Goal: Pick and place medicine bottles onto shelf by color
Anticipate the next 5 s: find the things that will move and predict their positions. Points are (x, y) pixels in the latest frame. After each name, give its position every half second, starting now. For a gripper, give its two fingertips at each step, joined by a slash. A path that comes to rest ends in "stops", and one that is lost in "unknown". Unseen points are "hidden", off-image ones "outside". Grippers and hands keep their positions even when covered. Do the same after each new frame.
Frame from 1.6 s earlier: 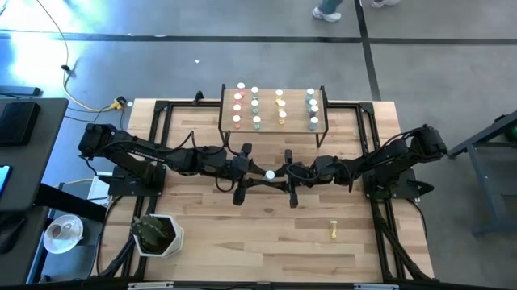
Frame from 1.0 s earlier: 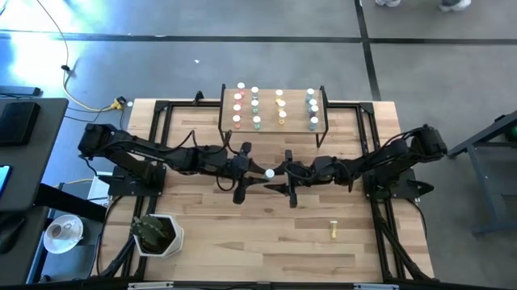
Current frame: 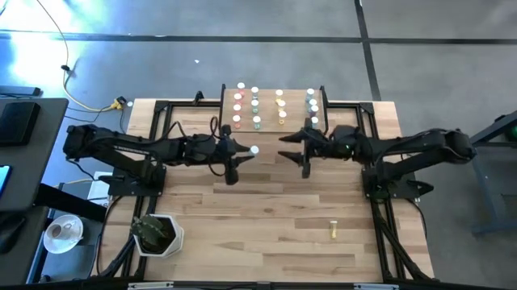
teal bottle with white cap: (254, 151) (252, 137) (249, 126) stops
robot's left gripper: (253, 150)/(254, 155) (252, 139)/(253, 144) (249, 125)/(250, 130) (249, 125)/(250, 130) (249, 124)/(250, 129) (249, 124)/(250, 129) (249, 124)/(250, 129) (249, 124)/(250, 129) (249, 124)/(250, 129) (249, 123)/(250, 130) (248, 120)/(251, 131)
robot's right gripper: (278, 153)/(279, 141) (272, 137)/(273, 125) (256, 126)/(255, 114) (250, 125)/(249, 115) (247, 129)/(247, 119) stops

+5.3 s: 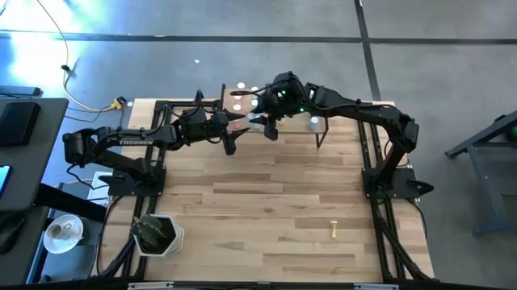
teal bottle with white cap: (252, 119) (257, 102) (259, 105) (260, 109) (258, 111) stops
robot's right gripper: (250, 121)/(250, 115) (255, 104)/(256, 98) (260, 103)/(260, 98) (258, 111)/(258, 106) (257, 114)/(257, 109) stops

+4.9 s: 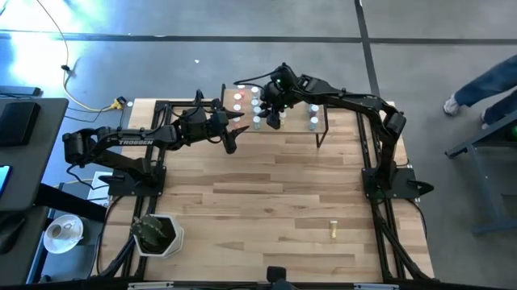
robot's right gripper: (257, 116)/(258, 110) (258, 116)/(259, 110) (261, 116)/(262, 110) (260, 115)/(261, 109) (262, 114)/(263, 108) (264, 111)/(265, 105) (270, 110)/(272, 103) (284, 96)/(287, 90) (286, 97)/(290, 91) (289, 102)/(292, 96) (289, 107)/(292, 101)

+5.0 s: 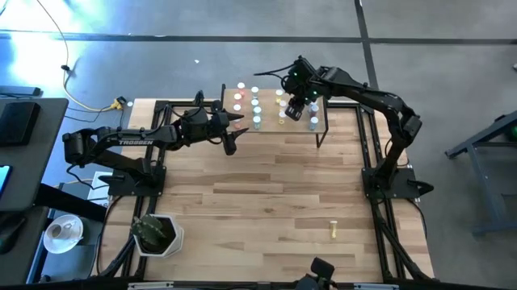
robot's left gripper: (244, 117)/(248, 128) (244, 117)/(248, 128) (244, 117)/(248, 128) (244, 117)/(248, 128) (244, 117)/(248, 128) (244, 117)/(248, 128) (244, 117)/(248, 128) (244, 116)/(248, 128) (234, 121)/(238, 133) stops
robot's right gripper: (289, 106)/(292, 101) (287, 105)/(290, 99) (286, 106)/(289, 101) (284, 109)/(287, 103) (286, 106)/(290, 100) (287, 101)/(291, 95) (289, 108)/(292, 101) (291, 124)/(293, 118) (288, 130)/(289, 126) (282, 129)/(283, 126) (280, 127)/(281, 124)

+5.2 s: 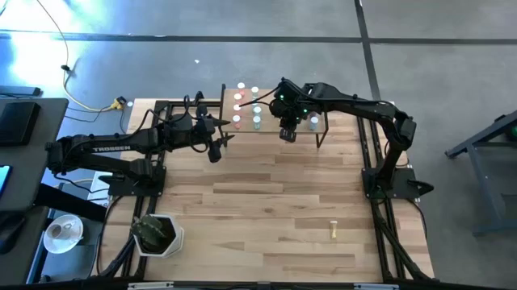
robot's left gripper: (231, 123)/(234, 135) (230, 122)/(234, 134) (226, 125)/(230, 136) (226, 125)/(230, 137) (226, 125)/(230, 137) (226, 125)/(230, 137) (230, 134)/(233, 146) (231, 139)/(234, 151) stops
robot's right gripper: (280, 127)/(281, 123) (282, 134)/(282, 131) (290, 149)/(290, 148) (304, 167)/(304, 167) (317, 188)/(317, 188) (325, 200)/(325, 200) (330, 209)/(330, 209) (340, 223)/(340, 223) (337, 232)/(343, 229) (331, 236)/(337, 233) (330, 236)/(336, 233)

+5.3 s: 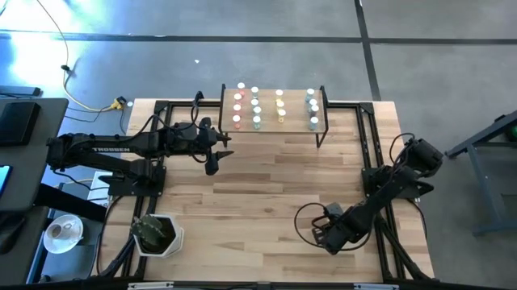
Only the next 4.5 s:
yellow bottle with white cap: hidden hidden hidden hidden (271, 183) (269, 179) (269, 177) (268, 177) (268, 175) (268, 171)
robot's left gripper: (232, 140)/(234, 152) (231, 140)/(234, 152) (231, 140)/(234, 152) (231, 140)/(234, 151) (237, 145)/(237, 157) (246, 151)/(245, 164) (260, 162)/(258, 175) (270, 169)/(267, 183) stops
robot's right gripper: (328, 234)/(334, 232) (328, 234)/(334, 232) (328, 235)/(332, 233) (305, 223)/(307, 221) (278, 201)/(279, 197) (268, 186)/(268, 181) (267, 184)/(267, 178) (267, 184)/(267, 179) (267, 183)/(267, 178) (266, 178)/(266, 173)

